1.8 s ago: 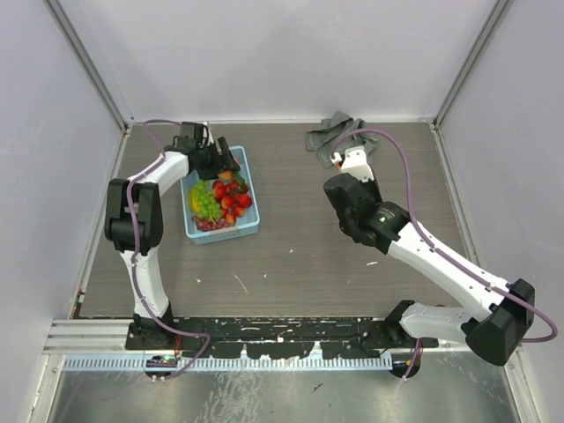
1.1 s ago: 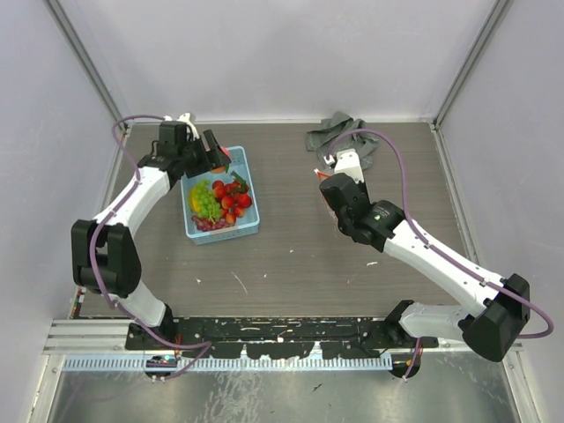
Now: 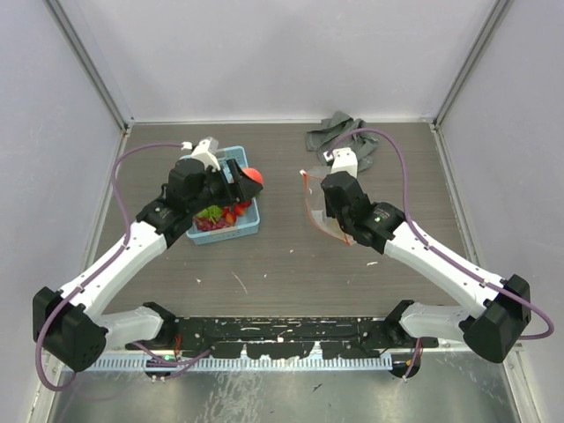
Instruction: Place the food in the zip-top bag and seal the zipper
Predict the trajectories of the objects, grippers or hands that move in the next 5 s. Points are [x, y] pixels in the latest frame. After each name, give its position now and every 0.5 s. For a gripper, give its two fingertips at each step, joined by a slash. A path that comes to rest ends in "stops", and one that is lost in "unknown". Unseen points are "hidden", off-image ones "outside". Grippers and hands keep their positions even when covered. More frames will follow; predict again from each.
orange-red peach: [250, 181] [275, 191] [300, 200] [304, 206] [305, 207] [306, 208] [318, 218] [334, 231] [332, 230] [327, 226] [314, 223]
pale yellow round fruit: hidden hidden hidden hidden hidden [345, 232] hidden hidden hidden [336, 229] [314, 222]
robot's left gripper: [240, 189]/[260, 186] [267, 196]/[286, 197] [295, 208]/[314, 213] [293, 209]/[315, 213] [291, 210]/[317, 216] [291, 213]/[318, 220] [291, 212]/[320, 220] [283, 214]/[311, 219] [294, 224]/[303, 226] [303, 222]/[304, 222] [310, 211]/[311, 211]
robot's right gripper: [333, 196]/[334, 196] [325, 198]/[326, 198] [322, 201]/[323, 201] [321, 203]/[322, 203] [321, 205]/[322, 205] [324, 203]/[325, 203] [322, 203]/[323, 203] [323, 204]/[323, 204] [324, 204]/[325, 204] [337, 203]/[338, 203] [343, 203]/[344, 203]

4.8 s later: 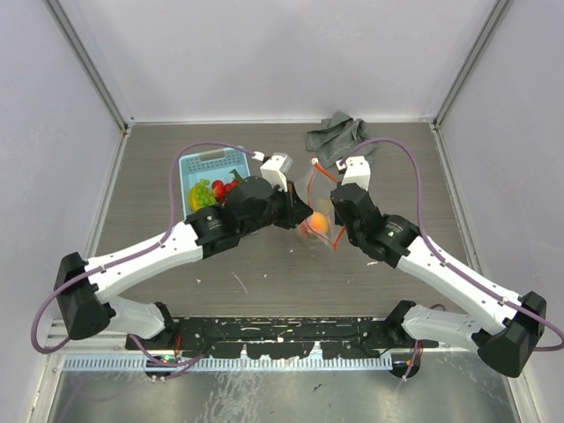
clear zip-top bag with orange zipper: [320, 207] [315, 203] [311, 199] [310, 196] [308, 192] [313, 200] [315, 203] [319, 194] [320, 194] [331, 192] [346, 190]
orange-red peach: [316, 225] [312, 221] [308, 217] [310, 213] [312, 209] [319, 217] [320, 216] [325, 207] [326, 210] [337, 210] [355, 210]
pale yellow round fruit: [319, 226] [309, 217] [299, 210] [297, 205] [296, 201] [304, 209] [306, 206] [306, 204] [308, 207] [321, 204] [344, 202]
robot's left gripper: [311, 210]/[312, 210] [307, 214]/[308, 215] [295, 201]/[296, 201] [293, 203]/[294, 203] [287, 193]/[288, 193] [298, 208]/[299, 208] [301, 201]/[302, 201] [303, 193]/[304, 193] [304, 195]/[305, 195] [288, 193]/[296, 193] [234, 187]/[252, 185]
robot's right gripper: [343, 201]/[344, 201] [340, 208]/[341, 208] [341, 185]/[342, 185] [339, 185]/[339, 185] [343, 176]/[343, 176] [343, 194]/[344, 194] [348, 191]/[349, 191] [358, 174]/[358, 174] [351, 177]/[351, 177] [353, 177]/[354, 177] [364, 173]/[365, 173]

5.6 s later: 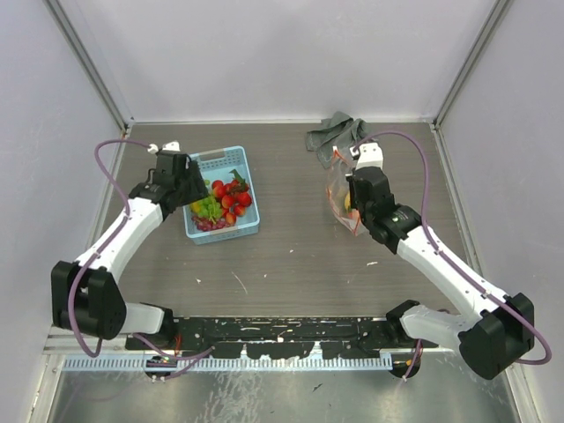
orange-red peach: [360, 211] [352, 213] [357, 208] [360, 207] [360, 207] [360, 207] [360, 207] [359, 207] [359, 207] [353, 208] [347, 210]
yellow star fruit: [196, 199] [197, 198] [202, 186] [209, 178] [211, 176] [210, 177] [209, 179] [209, 179] [206, 176] [207, 174] [220, 174]
pale yellow round fruit: [353, 203] [346, 202] [346, 200] [344, 200] [344, 200] [343, 199] [343, 199] [343, 198] [343, 198] [343, 198] [336, 202]
robot's left gripper: [185, 198]/[204, 191] [188, 200]/[199, 197] [189, 200]/[204, 196] [189, 197]/[209, 192] [188, 179]/[212, 172] [191, 172]/[216, 175] [204, 177]/[226, 182] [209, 181]/[223, 183] [202, 176]/[218, 178] [198, 178]/[215, 178] [212, 182]/[229, 183]

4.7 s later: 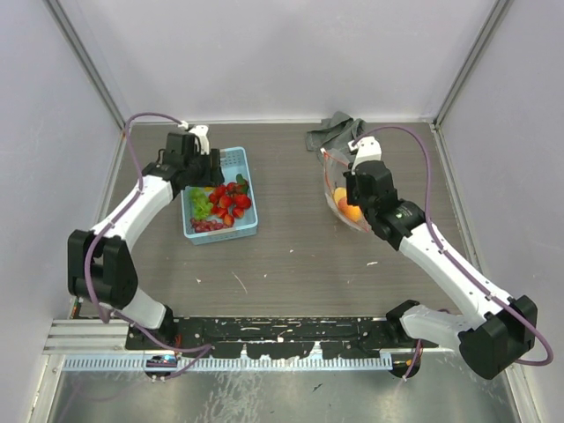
clear zip-top bag with orange zipper: [346, 192] [340, 195] [330, 199] [318, 200] [319, 201] [319, 201] [317, 202] stops
orange-red peach: [351, 209] [345, 211] [336, 216] [321, 217] [327, 216] [323, 218] [324, 219] [327, 220] stops
yellow star fruit: [208, 174] [228, 174] [257, 178] [292, 186] [302, 193] [307, 193] [308, 201] [309, 210] [310, 218] stops
pale yellow round fruit: [343, 197] [331, 205] [322, 209] [309, 211] [317, 210] [314, 211] [317, 210] [320, 207] stops
robot's left gripper: [204, 178]/[222, 179] [220, 182]/[238, 184] [252, 185]/[267, 187] [290, 193]/[303, 193] [303, 200]/[316, 196] [306, 200]/[318, 195] [301, 209]/[315, 201] [296, 205]/[315, 198] [292, 204]/[315, 198] [275, 211]/[297, 207] [294, 231]/[297, 230]
robot's right gripper: [353, 183]/[353, 183] [351, 181]/[351, 180] [337, 186]/[338, 186] [324, 187]/[324, 187] stops

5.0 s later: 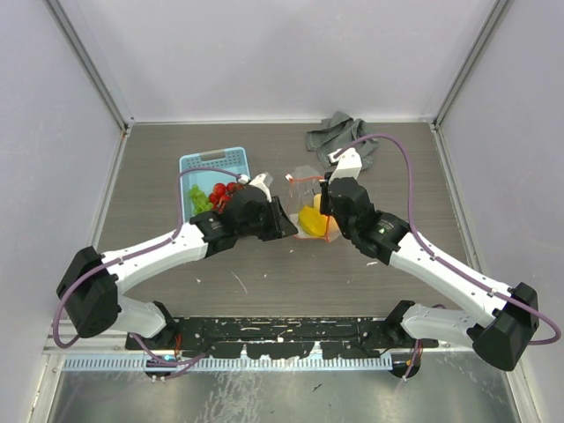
clear zip-top bag with orange zipper: [315, 205] [315, 204] [310, 209] [305, 210] [313, 205] [317, 201] [320, 199] [325, 198] [331, 199] stops
orange-red peach: [329, 223] [323, 224] [320, 228] [316, 229] [325, 225] [331, 220] [334, 214] [341, 215] [348, 218] [349, 221] [349, 223]
yellow star fruit: [312, 220] [308, 219] [300, 214] [295, 203] [305, 196] [311, 191] [316, 187] [325, 189] [335, 194] stops
pale yellow round fruit: [323, 204] [311, 220] [299, 228] [293, 226] [308, 218] [314, 213] [318, 209] [329, 209] [341, 213] stops
robot's left gripper: [292, 231]/[297, 230] [304, 223]/[305, 223] [299, 206]/[300, 206] [295, 204]/[296, 204] [295, 204]/[295, 204] [291, 200]/[292, 200] [292, 196]/[293, 196] [285, 202]/[290, 202] [253, 195]/[271, 194] [207, 202]/[230, 195] [195, 209]/[215, 202]
robot's right gripper: [323, 189]/[324, 189] [334, 187]/[335, 186] [343, 186]/[343, 185] [337, 188]/[338, 187] [342, 182]/[343, 182] [350, 182]/[351, 182] [350, 172]/[351, 172] [351, 172]/[351, 172] [350, 180]/[350, 180] [345, 184]/[345, 183] [344, 185]/[345, 185]

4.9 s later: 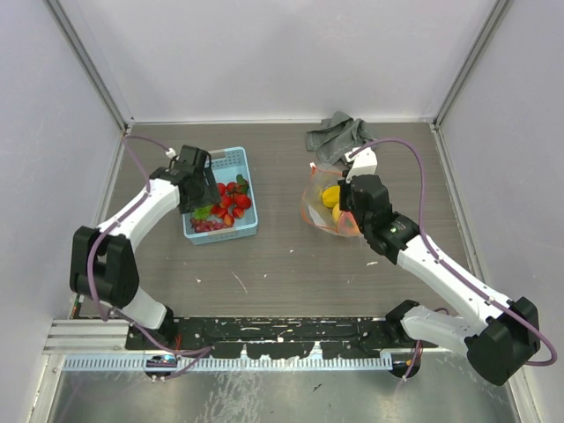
clear zip-top bag with orange zipper: [332, 201] [332, 200] [333, 200] [333, 201] [332, 202] [331, 204] [330, 206] [328, 209] [325, 211] [322, 213] [319, 214]
orange-red peach: [349, 223] [349, 223] [349, 223] [349, 223] [350, 223] [350, 223] [349, 224] [348, 225] [345, 226] [342, 227] [337, 228]
yellow star fruit: [335, 196] [335, 196] [336, 196] [334, 196] [333, 197] [331, 197] [328, 199] [325, 201] [323, 203] [319, 205] [316, 206]
green grape bunch: [200, 203] [200, 204] [202, 205] [204, 197] [214, 190] [245, 195] [285, 206] [309, 207] [317, 210] [314, 211] [311, 211]
pale yellow round fruit: [342, 213] [342, 213] [342, 213] [341, 213] [341, 213] [340, 214] [339, 215] [336, 217] [333, 220] [329, 221] [325, 222]
robot's left gripper: [195, 209]/[216, 202] [195, 209]/[211, 205] [201, 205]/[202, 205] [195, 189]/[196, 189] [206, 185]/[207, 185] [241, 190]/[241, 190] [281, 200]/[282, 201] [307, 200]/[307, 201] [314, 204]/[315, 204] [307, 204]/[307, 204] [309, 209]/[310, 210]
robot's right gripper: [344, 185]/[345, 185] [343, 185]/[344, 185] [343, 186]/[344, 186] [344, 186]/[344, 186] [341, 185]/[342, 185] [340, 187]/[340, 186] [335, 189]/[336, 189] [329, 191]/[330, 191] [324, 194]/[325, 194] stops

